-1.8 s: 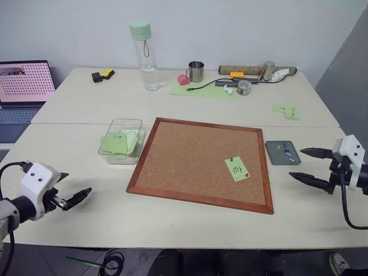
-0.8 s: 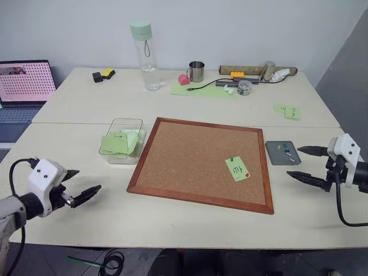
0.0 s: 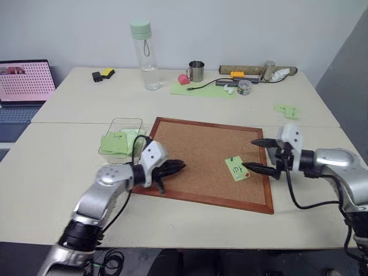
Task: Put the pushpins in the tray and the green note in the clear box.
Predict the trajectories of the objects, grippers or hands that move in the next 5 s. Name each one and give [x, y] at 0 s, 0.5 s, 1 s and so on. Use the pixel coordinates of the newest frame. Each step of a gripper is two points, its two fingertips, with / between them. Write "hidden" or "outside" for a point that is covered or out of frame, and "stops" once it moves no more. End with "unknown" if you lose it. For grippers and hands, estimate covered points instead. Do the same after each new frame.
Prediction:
dark green pushpin: [232, 159] [232, 159] [231, 159] [230, 157] [258, 141] [277, 153] hidden hidden hidden hidden hidden
red pushpin: [247, 175] [247, 175] [247, 175] [247, 175] [247, 175] [247, 175] [247, 175] [247, 175] [246, 174] [252, 170] [268, 160]
left gripper: [183, 162]/[186, 165] [189, 163]/[191, 165] [193, 163]/[194, 164] stops
right gripper: [251, 142]/[241, 164] [239, 148]/[232, 164] [230, 154]/[227, 162] [228, 154]/[227, 157] [256, 139]/[256, 141] [279, 147]/[278, 150] [264, 156]/[259, 166] [250, 163]/[245, 176] [246, 170]/[243, 177] [251, 168]/[250, 171] [267, 158]/[266, 160]

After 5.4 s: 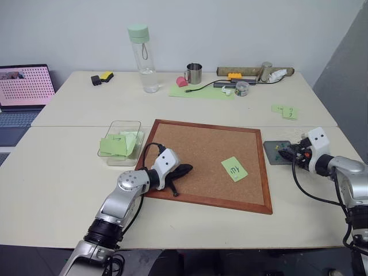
green paper note: [235, 169] [235, 169] [235, 169] [234, 168] [235, 152] [231, 141] [224, 139] [220, 138] [218, 141] [216, 142] [211, 140]
white pushpin: [237, 177] [237, 177] [236, 176] [235, 173] [235, 159] [231, 151] [225, 152] [222, 152] [222, 147] [250, 146] [286, 147]
left gripper: [191, 166]/[193, 167] [191, 166]/[193, 167] [191, 166]/[193, 167] [191, 166]/[193, 167] [193, 163]/[196, 165] [207, 151]/[210, 153] [222, 141]/[225, 141] [224, 139]/[227, 138] [221, 142]/[223, 142] [218, 142]/[220, 143] [213, 140]/[215, 141]
right gripper: [280, 150]/[278, 151] [260, 155]/[251, 171] [237, 168]/[232, 180] [234, 171]/[232, 175] [233, 157]/[232, 160] [230, 149]/[229, 152] [223, 150]/[223, 153] [220, 150]/[220, 154] [221, 146]/[221, 149] [248, 143]/[249, 147] [285, 142]/[284, 148]

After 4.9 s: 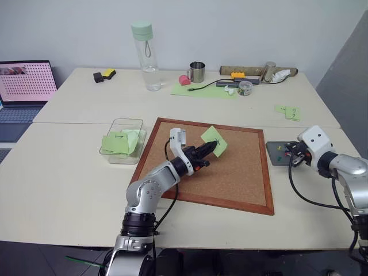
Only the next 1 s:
green paper note: [214, 141] [200, 134] [127, 116]
left gripper: [216, 141]/[217, 142] [202, 134]/[204, 135] [128, 118]/[131, 117]
right gripper: [285, 144]/[286, 148] [288, 134]/[275, 148] [247, 114]/[240, 139]

